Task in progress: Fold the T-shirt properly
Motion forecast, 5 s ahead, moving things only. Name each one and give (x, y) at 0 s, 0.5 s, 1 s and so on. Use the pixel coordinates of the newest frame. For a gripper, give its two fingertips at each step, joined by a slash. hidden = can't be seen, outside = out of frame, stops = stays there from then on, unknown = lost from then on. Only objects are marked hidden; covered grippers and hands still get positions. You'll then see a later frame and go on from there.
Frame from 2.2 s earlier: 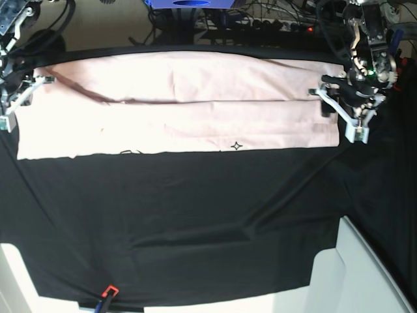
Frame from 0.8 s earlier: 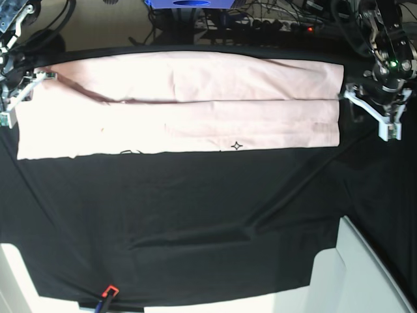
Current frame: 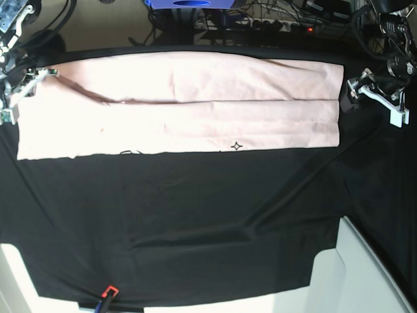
pale pink T-shirt: (176, 105) (176, 105) (176, 105) (178, 104) (176, 103) (160, 102) (147, 102) (139, 102) (137, 102) stops
robot's left gripper: (365, 100)/(343, 106) (335, 105)/(311, 108) (335, 104)/(311, 108) (318, 110)/(316, 111) (331, 107)/(329, 107) (284, 107)/(281, 106) (218, 108)/(215, 106) (187, 111)/(185, 110) (174, 111)/(171, 109) (159, 115)/(145, 102) (205, 143)/(200, 140)
robot's right gripper: (33, 90)/(32, 90) (33, 89)/(32, 89) (33, 88)/(33, 88) (33, 87)/(33, 87) (33, 87)/(33, 87) (34, 87)/(34, 87) (34, 87)/(34, 87) (34, 87)/(34, 87) (34, 87)/(34, 87) (35, 87)/(34, 87) (55, 89)/(54, 89)

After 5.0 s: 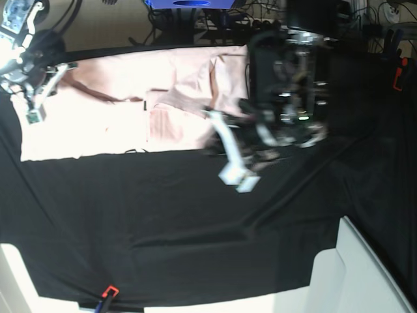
robot's left gripper: (205, 143)/(200, 140) (355, 105)/(355, 105) (382, 69)/(382, 69) (374, 67)/(374, 67) stops
robot's right gripper: (55, 89)/(54, 89) (119, 100)/(119, 101) (181, 80)/(170, 104) (194, 96)/(184, 119) (191, 98)/(183, 115) (185, 88)/(184, 90) (168, 85)/(167, 87) (179, 65)/(165, 88) (177, 119)/(177, 119) (180, 99)/(180, 100) (173, 80)/(172, 81)

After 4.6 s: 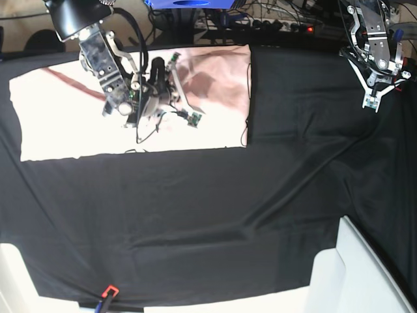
robot's right gripper: (174, 94)/(174, 94) (166, 80)/(166, 81) (147, 69)/(147, 69) (153, 98)/(153, 99) (160, 75)/(160, 76) (155, 64)/(155, 65) (140, 117)/(121, 139) (161, 109)/(139, 132) (159, 111)/(142, 130) (150, 118)/(149, 119) (147, 139)/(147, 140)

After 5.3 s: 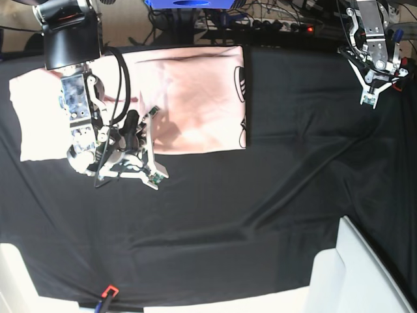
pale pink T-shirt: (132, 104) (132, 104) (132, 104) (132, 104) (132, 104) (133, 104) (133, 104) (132, 105) (130, 106) (140, 104) (150, 103)
robot's left gripper: (373, 65)/(373, 65) (364, 75)/(364, 75) (358, 86)/(358, 86) (363, 86)/(363, 86) (365, 85)/(365, 85) (365, 85)/(364, 85) (364, 84)/(364, 84) (364, 81)/(363, 81) (371, 77)/(370, 77) (408, 55)/(408, 55) (407, 54)/(407, 53)
robot's right gripper: (147, 142)/(146, 143) (148, 131)/(125, 153) (31, 139)/outside (26, 119)/(4, 107) (31, 120)/(11, 107) (46, 117)/(23, 107) (51, 111)/(34, 105) (40, 119)/(38, 119) (40, 120)/(37, 120) (73, 127)/(70, 127) (122, 112)/(118, 112)

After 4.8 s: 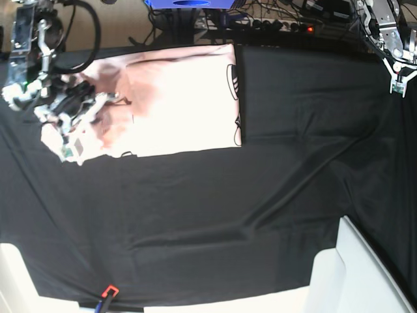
pale pink T-shirt: (146, 103) (156, 102) (167, 101) (177, 100) (179, 100) (183, 99) stops
robot's right gripper: (99, 114)/(96, 115) (156, 96)/(153, 97) (196, 86)/(192, 87) (209, 100)/(205, 100) (214, 97)/(210, 97) (247, 99)/(219, 103) (166, 131)/(138, 128) (140, 124)/(137, 123) (194, 112)/(194, 112) (233, 106)/(222, 107) (197, 112)/(168, 110)

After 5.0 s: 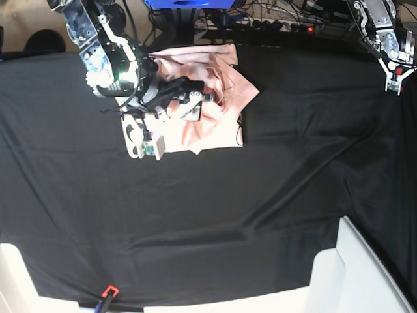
pale pink T-shirt: (183, 99) (183, 99) (188, 100) (194, 99) stops
robot's right gripper: (197, 112)/(168, 110) (195, 124)/(167, 123) (177, 117)/(175, 117) (228, 115)/(226, 115) (198, 123)/(189, 122) (236, 101)/(215, 100) (208, 100)/(189, 99) (207, 103)/(196, 102) (228, 112)/(226, 112) (242, 119)/(240, 119) (246, 133)/(238, 134)

